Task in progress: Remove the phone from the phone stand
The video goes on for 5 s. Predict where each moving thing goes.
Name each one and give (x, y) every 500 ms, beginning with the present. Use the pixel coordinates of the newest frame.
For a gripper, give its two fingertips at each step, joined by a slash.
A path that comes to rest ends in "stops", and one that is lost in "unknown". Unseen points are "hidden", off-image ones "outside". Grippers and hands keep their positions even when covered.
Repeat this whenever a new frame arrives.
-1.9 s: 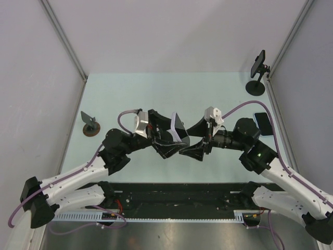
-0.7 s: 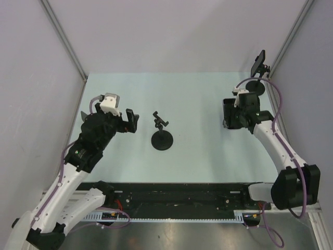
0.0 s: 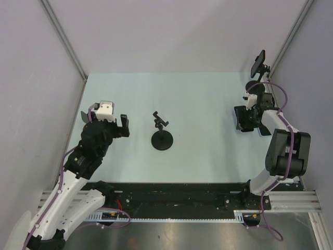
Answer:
phone in lavender case: (240, 119) (245, 124) (246, 127) (246, 127) (246, 127) (250, 127) stops
robot's left gripper: (106, 118)/(127, 120) (106, 118)/(126, 120) (106, 118)/(127, 120) (106, 118)/(127, 120) (106, 118)/(127, 120) (107, 118)/(127, 120) (107, 118)/(128, 121) (108, 118)/(129, 121) (113, 119)/(133, 122) (127, 122)/(144, 126) (150, 120)/(168, 123)
robot's right gripper: (239, 128)/(251, 126) (241, 133)/(254, 131) (241, 135)/(254, 133) (240, 133)/(255, 130) (241, 132)/(255, 130) (245, 132)/(258, 130) (245, 132)/(258, 130) (243, 130)/(260, 128) (242, 111)/(260, 109) (228, 106)/(247, 107) (231, 118)/(251, 117)

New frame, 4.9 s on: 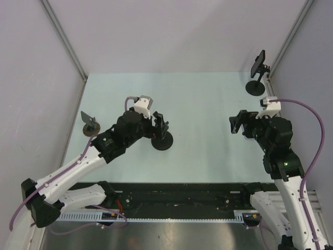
black round-base phone stand: (162, 133) (162, 133) (160, 133) (144, 127) (124, 121) (110, 117) stops
robot's left gripper: (149, 121)/(167, 126) (152, 115)/(169, 116) (157, 113)/(160, 113) (141, 107)/(141, 107) (110, 98)/(110, 98) (106, 94)/(106, 94) (102, 96)/(109, 95) (96, 98)/(109, 96) (86, 93)/(107, 90) (108, 98)/(127, 99) (115, 100)/(134, 102)
robot's right gripper: (230, 117)/(250, 117) (228, 128)/(248, 124) (229, 132)/(250, 127) (229, 133)/(251, 128) (229, 133)/(250, 128) (229, 133)/(250, 128) (228, 133)/(250, 128) (228, 133)/(249, 128) (225, 126)/(247, 121) (239, 97)/(259, 100) (255, 72)/(272, 76)

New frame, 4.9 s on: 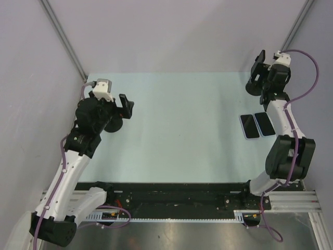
black round-base phone stand: (258, 81) (258, 81) (258, 81) (230, 90) (182, 120) (178, 130) (176, 135) (176, 135) (176, 135) (174, 137) (174, 137)
black phone: (258, 64) (258, 64) (257, 64) (226, 75) (177, 107) (175, 121) (174, 127) (174, 127) (178, 127) (181, 126) (182, 126)
robot's left gripper: (114, 100)/(133, 102) (122, 104)/(140, 106) (124, 106)/(141, 108) (121, 104)/(139, 106) (123, 103)/(141, 107) (139, 105)/(153, 115) (154, 113)/(164, 124) (165, 113)/(175, 122) (175, 121)/(179, 124) (180, 127)/(190, 131) (166, 117)/(183, 122)
robot's right gripper: (254, 75)/(271, 80) (257, 58)/(272, 61) (260, 60)/(261, 60) (229, 69)/(231, 68) (174, 106)/(175, 105) (168, 124)/(170, 118) (175, 128)/(183, 112) (190, 133)/(203, 121) (193, 133)/(207, 122) (193, 134)/(206, 123) (185, 134)/(199, 123)

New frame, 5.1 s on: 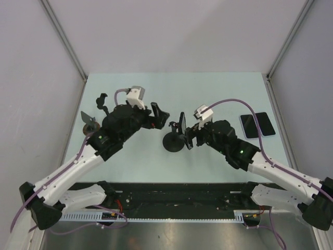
black round-base phone stand: (174, 137) (174, 137) (174, 139) (173, 144) (173, 144) (173, 144) (173, 144) (173, 144) (174, 146) (175, 148) (176, 150)
robot's left gripper: (152, 111)/(169, 114) (141, 116)/(157, 121) (154, 121)/(167, 131) (164, 124)/(176, 135) (174, 130)/(179, 135) (176, 132)/(180, 135) (176, 132)/(179, 135) (174, 132)/(178, 135) (173, 132)/(177, 135) (170, 134)/(174, 136) (171, 136)/(175, 138)
robot's right gripper: (181, 135)/(195, 125) (174, 126)/(188, 120) (181, 124)/(183, 123) (180, 128)/(182, 127) (181, 129)/(182, 128) (177, 125)/(183, 121) (176, 124)/(182, 120) (177, 125)/(178, 124) (180, 127)/(181, 126) stops

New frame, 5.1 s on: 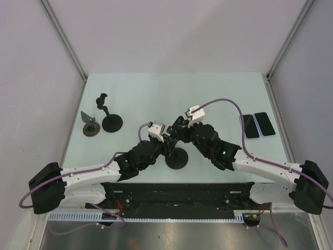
black round-base phone stand: (176, 151) (177, 151) (177, 150) (153, 126) (136, 109) (132, 107) stops
black phone: (178, 129) (181, 127) (191, 116) (208, 119) (219, 124) (220, 125) (219, 126) (217, 127) (213, 128) (210, 129) (207, 130)
robot's left gripper: (172, 138)/(176, 139) (175, 138)/(179, 141) (178, 137)/(182, 139) (151, 110)/(155, 111) (132, 94)/(137, 95) (130, 93)/(134, 94) (127, 95)/(132, 97) (118, 93)/(134, 96) (148, 101)/(165, 112) (188, 128)/(201, 146) (197, 127)/(211, 142)
robot's right gripper: (181, 124)/(183, 124) (181, 123)/(183, 122) (190, 112)/(192, 112) (213, 116)/(214, 115) (221, 121)/(223, 121) (220, 123)/(222, 123) (220, 124)/(222, 124) (219, 125)/(221, 124) (213, 127)/(214, 127) (211, 125)/(212, 125) (209, 129)/(211, 129)

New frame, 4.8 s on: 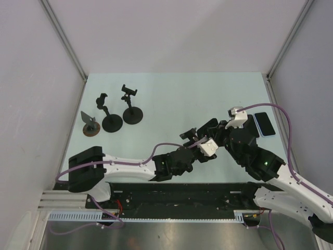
black phone: (208, 130) (206, 130) (203, 134) (198, 130) (199, 137) (197, 137) (195, 135) (201, 134) (219, 130) (227, 131) (231, 128)
robot's left gripper: (197, 129)/(210, 144) (201, 130)/(208, 136) (200, 135)/(201, 136) (195, 133)/(195, 134) (198, 142)/(199, 142) (195, 143)/(196, 144) (193, 140)/(194, 141) (188, 136)/(196, 142) (161, 123)/(175, 128) (134, 112)/(150, 120) (122, 116)/(140, 122)
robot's right gripper: (210, 128)/(211, 128) (208, 128)/(210, 128) (205, 123)/(220, 124) (206, 123)/(223, 116) (191, 128)/(208, 119) (187, 128)/(205, 122) (186, 130)/(200, 125) (191, 129)/(205, 125) (213, 123)/(227, 122) (222, 127)/(235, 126) (224, 124)/(237, 120)

